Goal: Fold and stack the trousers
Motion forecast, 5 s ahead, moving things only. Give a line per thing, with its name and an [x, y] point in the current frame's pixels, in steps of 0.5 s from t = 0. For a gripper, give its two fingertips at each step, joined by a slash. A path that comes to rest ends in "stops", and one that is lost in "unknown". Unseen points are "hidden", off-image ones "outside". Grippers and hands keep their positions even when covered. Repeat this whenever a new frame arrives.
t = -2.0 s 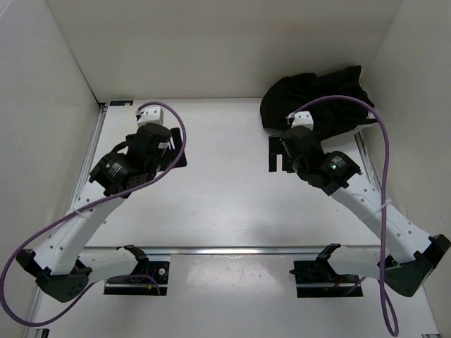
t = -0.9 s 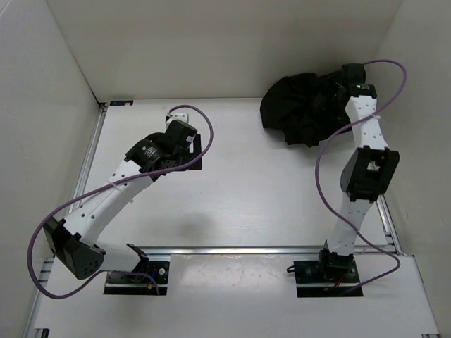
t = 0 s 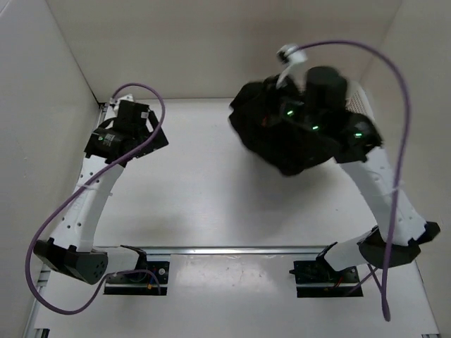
black trousers: [283, 130] [245, 179] [244, 180] [244, 180] [245, 179] [250, 179] [256, 177] [255, 174] [242, 120] [248, 136] [238, 160]
robot's left gripper: [137, 152]/[162, 141] [139, 163]/[163, 152] [175, 198]/[197, 190] [182, 213]/[201, 207] [194, 210]/[194, 210] [191, 202]/[214, 197] [202, 237]/[226, 231] [212, 230]/[214, 229] [178, 108]/[178, 108] [142, 138]/[164, 129] [147, 163]/[148, 163]
robot's right gripper: [242, 105]/[244, 105] [268, 166]/[279, 166] [243, 199]/[264, 200] [232, 216]/[239, 215] [245, 205]/[245, 205] [280, 168]/[280, 168] [290, 158]/[290, 158] [291, 158]/[291, 158] [305, 81]/[305, 81] [326, 134]/[327, 134] [328, 171]/[335, 175]

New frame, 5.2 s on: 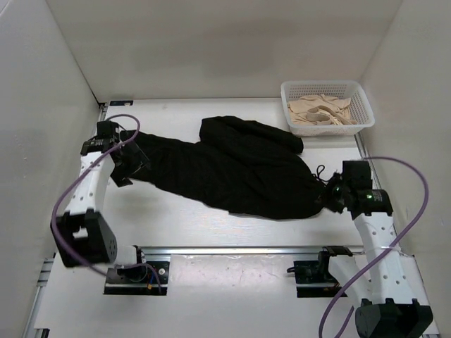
black trousers: [233, 170] [233, 170] [230, 167] [232, 151] [241, 135] [235, 182] [235, 182] [234, 185] [233, 201] stops
robot's left gripper: [132, 182]/[150, 168] [128, 180]/[143, 165] [127, 175]/[137, 164] [121, 143]/[121, 143] [96, 127]/[96, 127] [91, 148]/[101, 134] [121, 150]/[138, 138] [124, 157]/[141, 145] [158, 158]/[177, 151] [185, 147]/[204, 145] [193, 155]/[211, 154]
robot's right gripper: [315, 199]/[319, 202] [308, 200]/[325, 216] [308, 194]/[319, 207] [323, 146]/[323, 146] [339, 149]/[339, 149] [351, 160]/[354, 163] [240, 141]/[262, 140] [249, 163]/[249, 163] [248, 197]/[272, 196] [318, 164]/[331, 176] [311, 174]/[320, 189]

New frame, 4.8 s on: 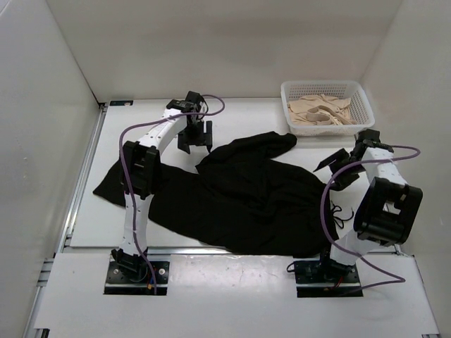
black trousers: [233, 201] [232, 200] [230, 197] [226, 195] [226, 196] [226, 196] [226, 196] [225, 186] [224, 182] stops
robot's left gripper: [190, 153]/[209, 152] [201, 156]/[213, 156] [196, 144]/[196, 144] [167, 123]/[184, 115] [135, 146]/[148, 137] [141, 152]/[154, 145] [142, 141]/[142, 141] [103, 112]/[103, 112] [108, 114]/[108, 114] [118, 127]/[134, 118] [126, 191]/[142, 179]
robot's right gripper: [314, 172]/[324, 187] [310, 179]/[314, 188] [327, 171]/[327, 171] [336, 180]/[336, 180] [338, 181]/[338, 181] [337, 182]/[337, 182] [336, 181]/[336, 181] [352, 164]/[352, 164] [356, 160]/[356, 160] [342, 142]/[356, 159] [312, 208]/[325, 224]

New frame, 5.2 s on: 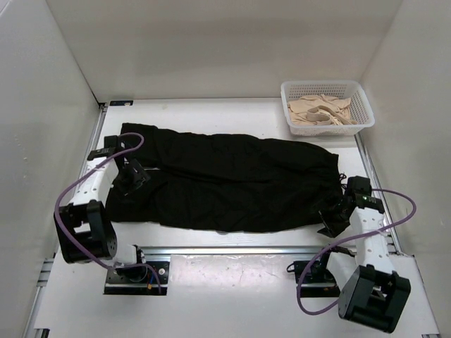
black trousers: [223, 181] [222, 178] [218, 173] [215, 170] [215, 170] [215, 169] [216, 169] [212, 164] [208, 164] [216, 172] [233, 170]
robot's left gripper: [134, 201]/[150, 188] [137, 193]/[150, 182] [129, 158]/[143, 148] [84, 189]/[96, 173] [104, 196]/[111, 187] [103, 184]/[103, 184] [97, 173]/[97, 173] [95, 167]/[95, 167] [85, 159]/[85, 159] [107, 120]/[107, 120] [129, 116]/[129, 116]
robot's right gripper: [308, 214]/[318, 230] [317, 213]/[317, 213] [294, 208]/[300, 214] [304, 186]/[321, 202] [309, 191]/[327, 207] [307, 206]/[323, 224] [303, 210]/[314, 224] [314, 194]/[314, 194] [332, 212]/[332, 212] [341, 197]/[341, 197] [342, 179]/[342, 179]

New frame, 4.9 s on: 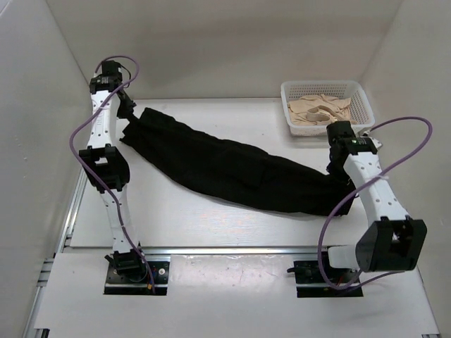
black trousers: [233, 170] [234, 167] [235, 164] [235, 164] [235, 164] [238, 153] [242, 149] [231, 194] [230, 196] [229, 196] [235, 195]
robot's left gripper: [128, 117]/[128, 117] [139, 108]/[140, 108] [115, 107]/[125, 98] [126, 156]/[143, 144] [142, 147]/[142, 147] [141, 139]/[141, 139] [130, 118]/[130, 118] [103, 170]/[119, 154] [105, 194]/[119, 177] [116, 189]/[117, 187] [118, 142]/[118, 142]
robot's right gripper: [342, 180]/[342, 180] [345, 170]/[346, 171] [338, 166]/[356, 183] [321, 195]/[336, 215] [320, 195]/[333, 216] [332, 189]/[332, 189] [350, 152]/[350, 152] [347, 186]/[361, 208] [330, 165]/[349, 183] stops

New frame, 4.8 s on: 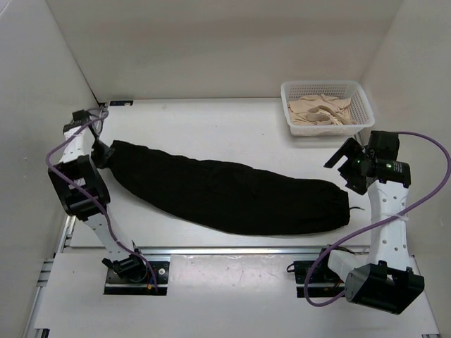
black trousers: [228, 194] [246, 197] stops
robot's left gripper: [111, 167]/[112, 167] [185, 150]/[186, 150] [210, 179]/[221, 180] [190, 174]/[213, 170] [236, 153]/[238, 153] [233, 153]/[256, 154] [233, 182]/[251, 185] [235, 195]/[250, 199] [237, 189]/[237, 189] [233, 202]/[234, 202] [215, 177]/[236, 179]

